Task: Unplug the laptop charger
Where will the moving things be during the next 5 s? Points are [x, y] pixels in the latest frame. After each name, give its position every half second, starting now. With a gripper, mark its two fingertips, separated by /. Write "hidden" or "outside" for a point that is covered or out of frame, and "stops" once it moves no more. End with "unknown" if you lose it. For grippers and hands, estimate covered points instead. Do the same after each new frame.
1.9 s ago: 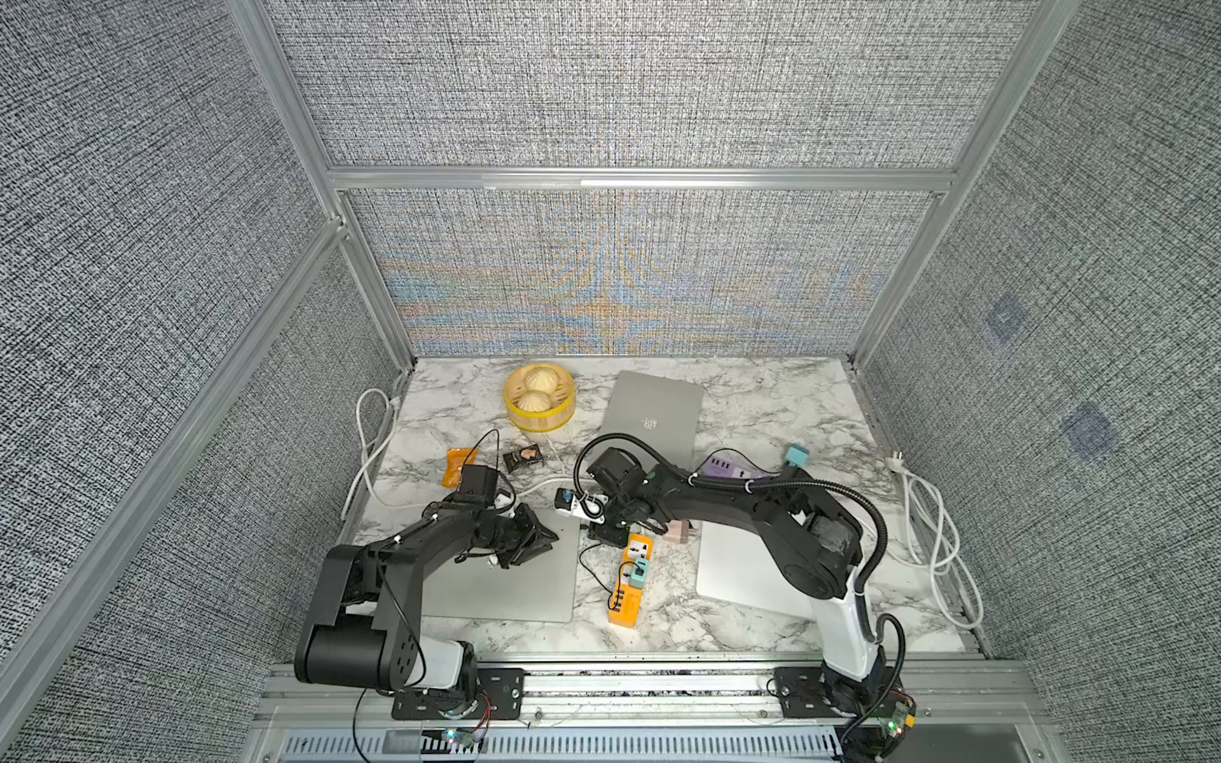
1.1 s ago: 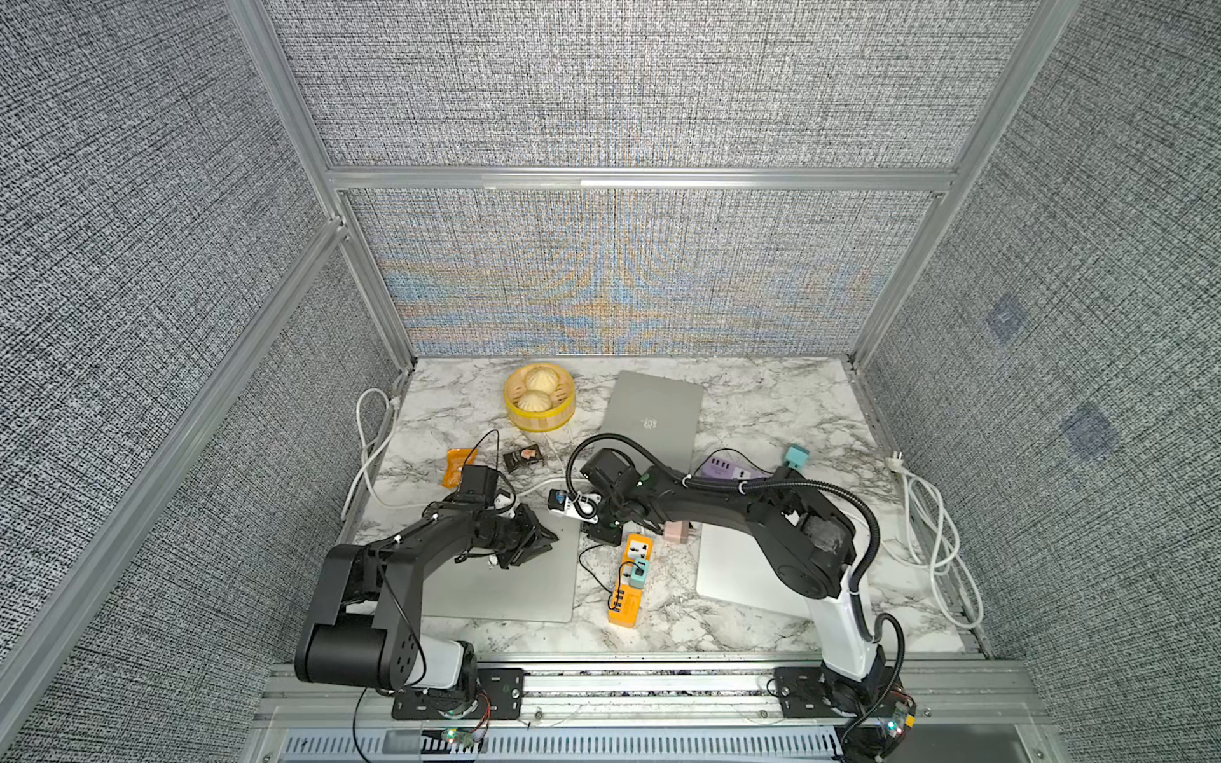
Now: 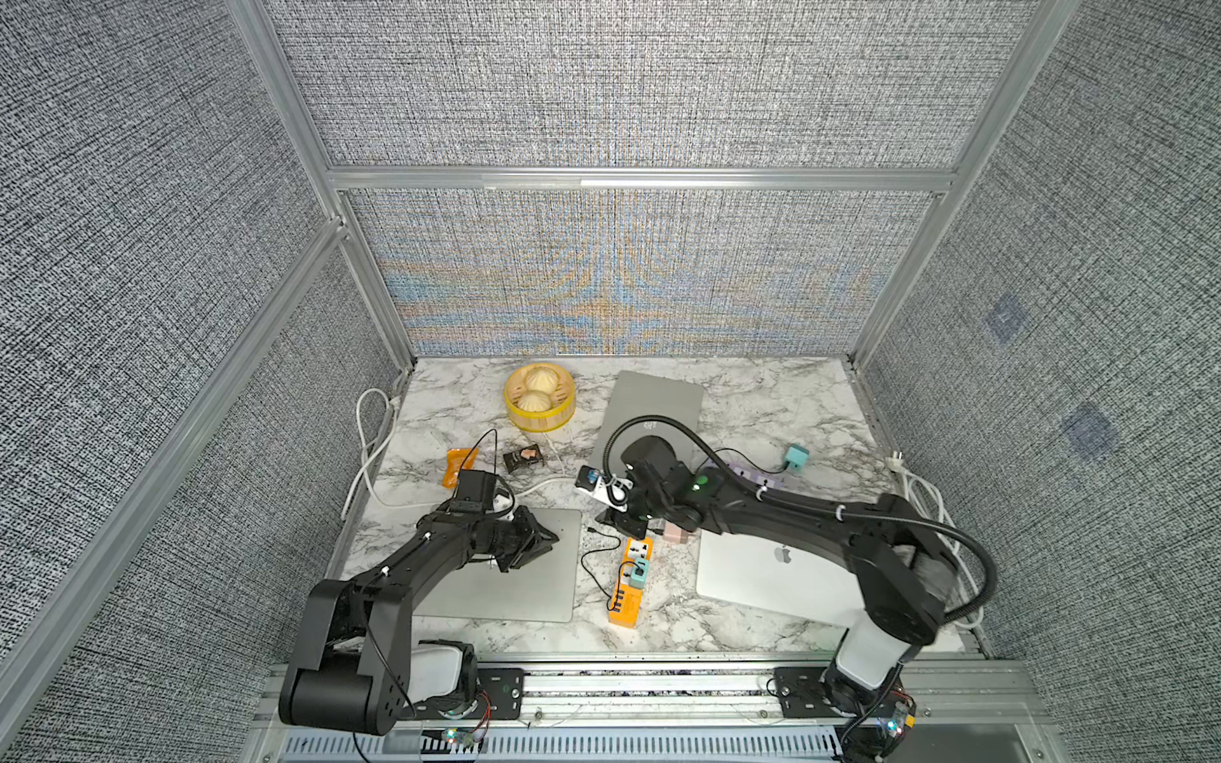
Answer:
robot's left gripper: [552, 547]/[557, 540] [578, 557]/[584, 549] [600, 568]/[606, 562] [609, 575]/[616, 569] [614, 580]/[620, 575] stops
robot's right gripper: [597, 521]/[602, 503] [653, 561]/[663, 535] [665, 587]/[675, 557] [650, 592]/[661, 561] [642, 593]/[652, 560] [639, 589]/[649, 557] stops

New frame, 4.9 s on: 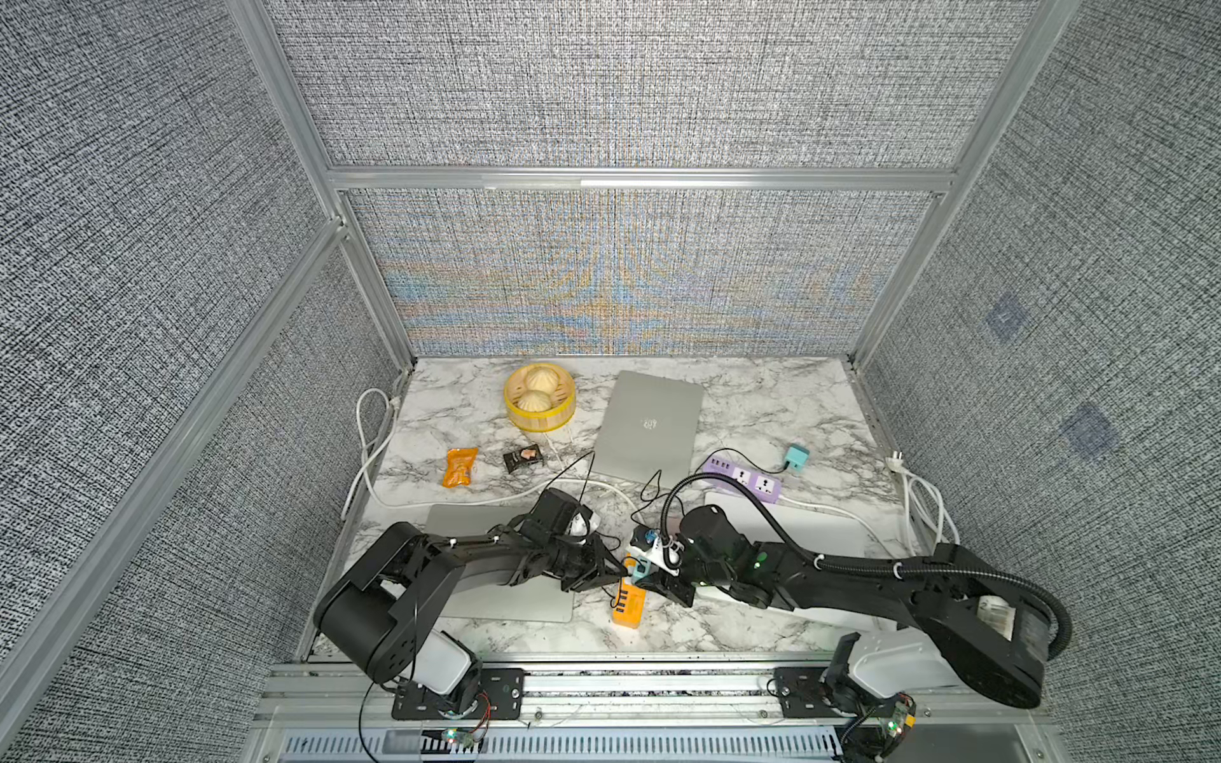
teal charger plug: [641, 568] [641, 568] [639, 562] [635, 554] [619, 531] [610, 515] hidden hidden hidden hidden [612, 532]
black charging cable: [605, 567] [605, 567] [606, 564] [604, 559] [598, 546] [589, 526] [591, 534] [591, 544] stops
robot's left gripper: [618, 581]/[624, 576] [618, 580]/[625, 575] [617, 566]/[623, 561] [590, 545]/[596, 540] [547, 558]/[554, 552] [543, 563]/[550, 557] [542, 567]/[549, 561] [539, 561]/[546, 555] [534, 561]/[542, 555] [534, 561]/[541, 555] [524, 543]/[560, 517]
robot's right gripper: [637, 582]/[642, 564] [636, 581]/[641, 562] [634, 575]/[639, 555] [629, 562]/[634, 542] [613, 539]/[618, 521] [605, 519]/[610, 502] [616, 533]/[620, 516] [614, 539]/[614, 521] [615, 542]/[613, 523] [618, 542]/[617, 512] [628, 517]/[653, 474]

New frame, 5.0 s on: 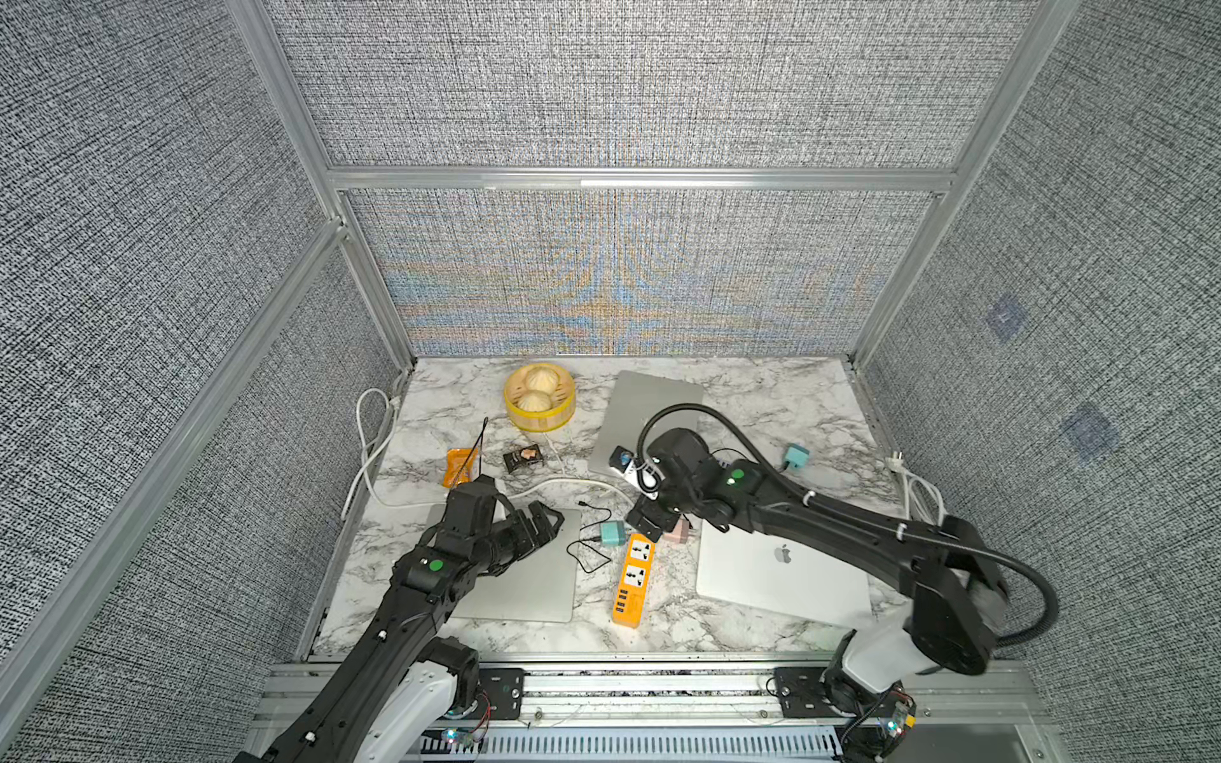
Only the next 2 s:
robot's left gripper: [524, 543]/[560, 517] [477, 478]/[526, 474] [457, 474]/[507, 475] [456, 463]/[505, 460] [453, 457]/[501, 453]
robot's right gripper: [628, 517]/[653, 474] [751, 467]/[804, 461] [799, 477]/[852, 486] [770, 476]/[817, 477] [771, 459]/[817, 460]

